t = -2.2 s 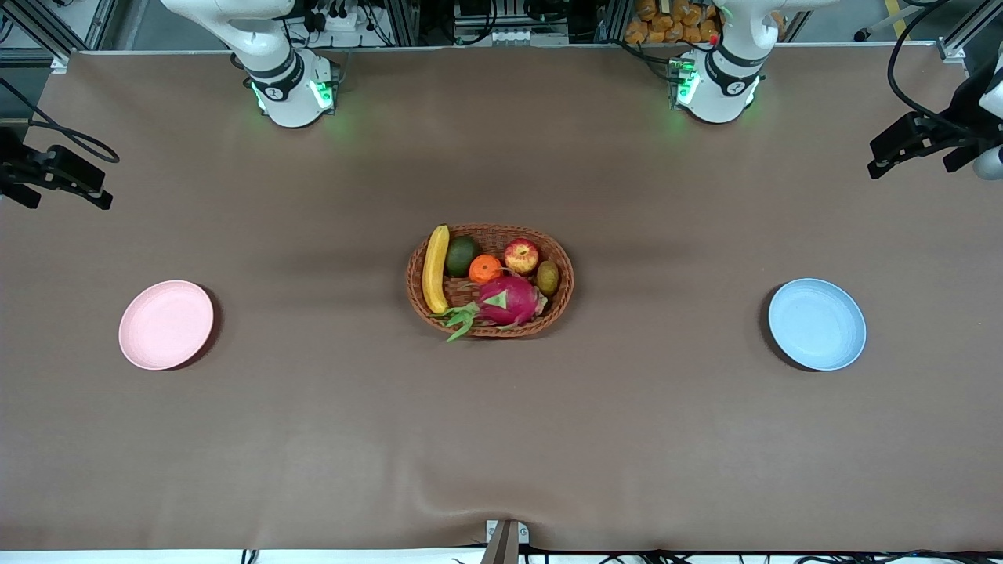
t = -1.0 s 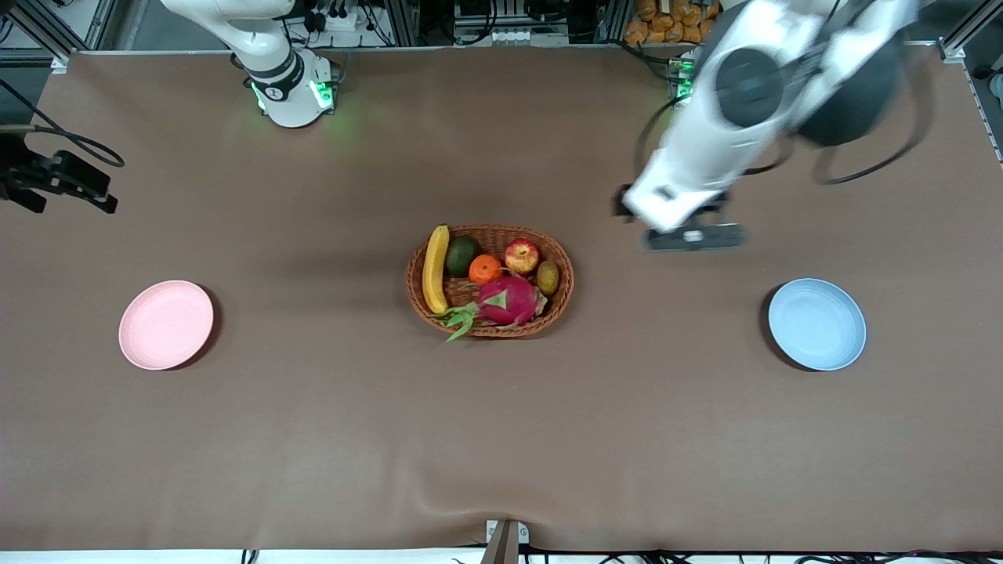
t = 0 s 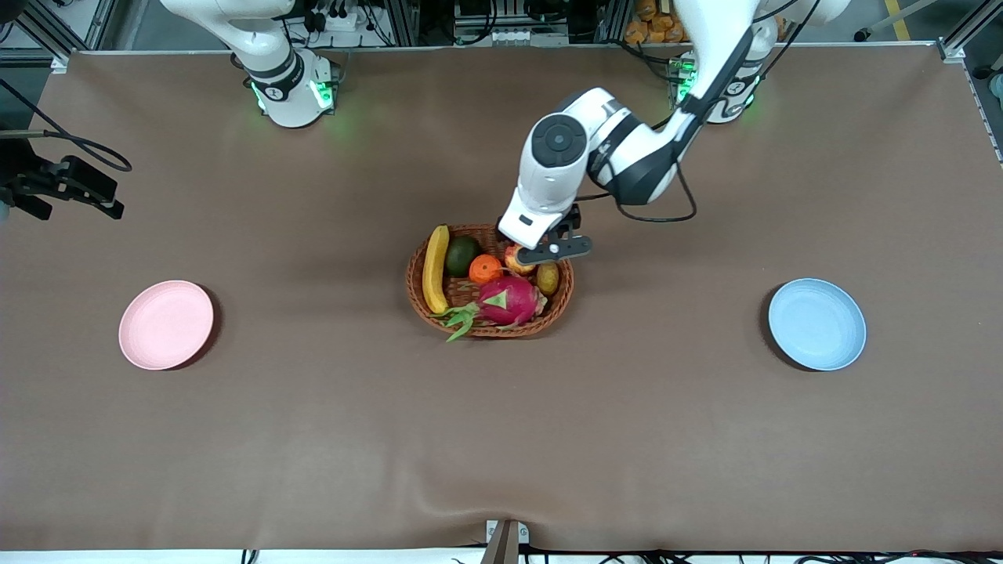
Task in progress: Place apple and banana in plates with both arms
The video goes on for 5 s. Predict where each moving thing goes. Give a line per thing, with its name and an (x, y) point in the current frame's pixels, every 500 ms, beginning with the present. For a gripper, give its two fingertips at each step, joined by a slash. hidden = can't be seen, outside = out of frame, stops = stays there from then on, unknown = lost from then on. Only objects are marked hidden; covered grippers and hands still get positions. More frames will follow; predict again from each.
red apple: (522, 255) (522, 255) hidden hidden hidden hidden hidden (748, 296) (803, 305) (829, 316) (823, 318)
robot's left gripper: (512, 241)/(555, 233) (505, 250)/(541, 243) (503, 251)/(538, 243) (503, 257)/(539, 249) (501, 260)/(532, 253) (508, 248)/(542, 237) (585, 258)/(623, 242) (705, 287)/(746, 278) (800, 299)/(840, 299) (812, 311)/(848, 314) (804, 313)/(836, 317)
robot's right gripper: (52, 214)/(119, 213) (51, 214)/(117, 213) (56, 218)/(122, 217) (60, 222)/(125, 222) (58, 219)/(123, 219) (63, 214)/(127, 213) (104, 211)/(160, 209) (221, 227)/(275, 233) (315, 249)/(366, 259) (380, 272)/(419, 280) (405, 280)/(438, 287)

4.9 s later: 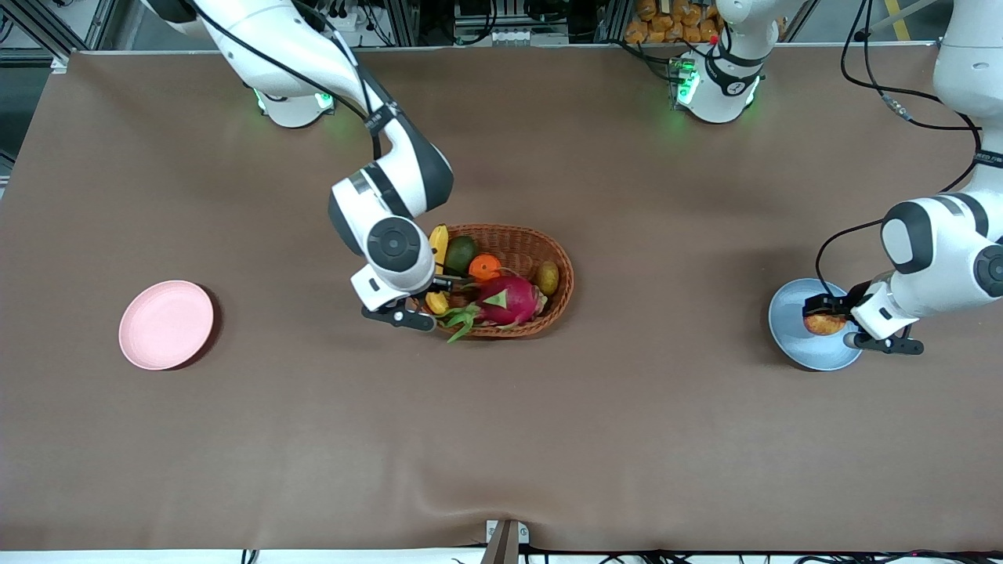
yellow banana: (436, 269) (436, 269) (436, 269) (436, 269) (435, 271) (426, 268) (337, 271) (206, 291) (156, 298) (153, 310) (158, 318)
robot's left gripper: (808, 313)/(840, 317) (814, 321)/(855, 326) (840, 318)/(894, 327) (868, 276)/(933, 281) (864, 244)/(935, 246) (844, 209)/(914, 208) (838, 181)/(905, 178) stops
robot's right gripper: (400, 281)/(434, 289) (417, 274)/(446, 280) (418, 270)/(448, 277) (421, 274)/(447, 280) (423, 276)/(441, 280) (415, 271)/(434, 276) (330, 277)/(352, 282) (193, 295)/(215, 299) (150, 300)/(168, 302) (143, 312)/(160, 312) (154, 323)/(170, 322)

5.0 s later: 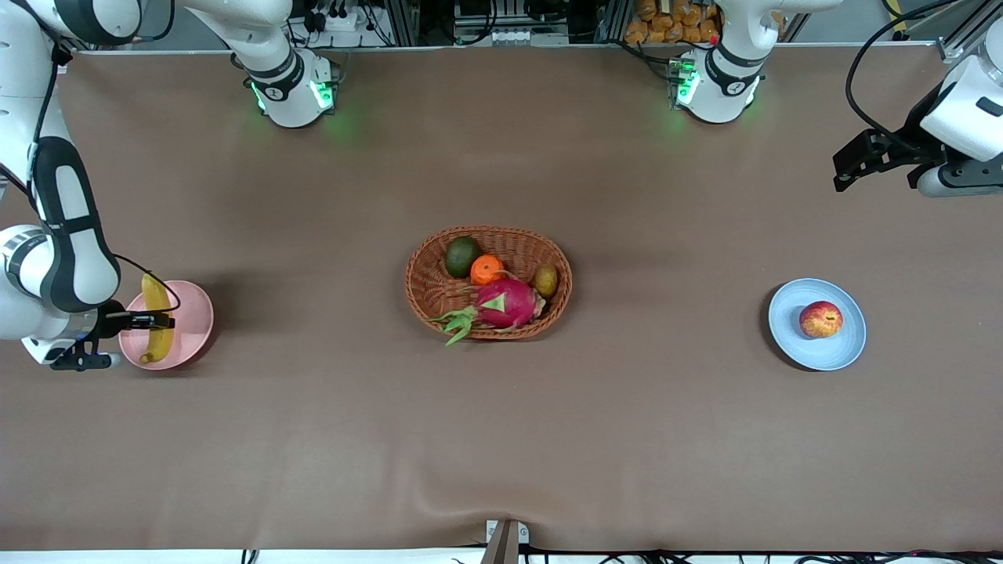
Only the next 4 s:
yellow banana: (158, 318) (168, 318) (179, 315) stops
robot's left gripper: (839, 187)/(906, 183) (839, 187)/(906, 183) (839, 187)/(906, 183) (839, 187)/(906, 183) (840, 186)/(907, 182) (843, 180)/(911, 176) (851, 175)/(920, 170) stops
robot's right gripper: (154, 323)/(169, 322) (143, 325)/(173, 324) (113, 333)/(153, 326) (63, 322)/(113, 302) (49, 278)/(105, 274) (40, 240)/(103, 241) (36, 214)/(98, 216) stops

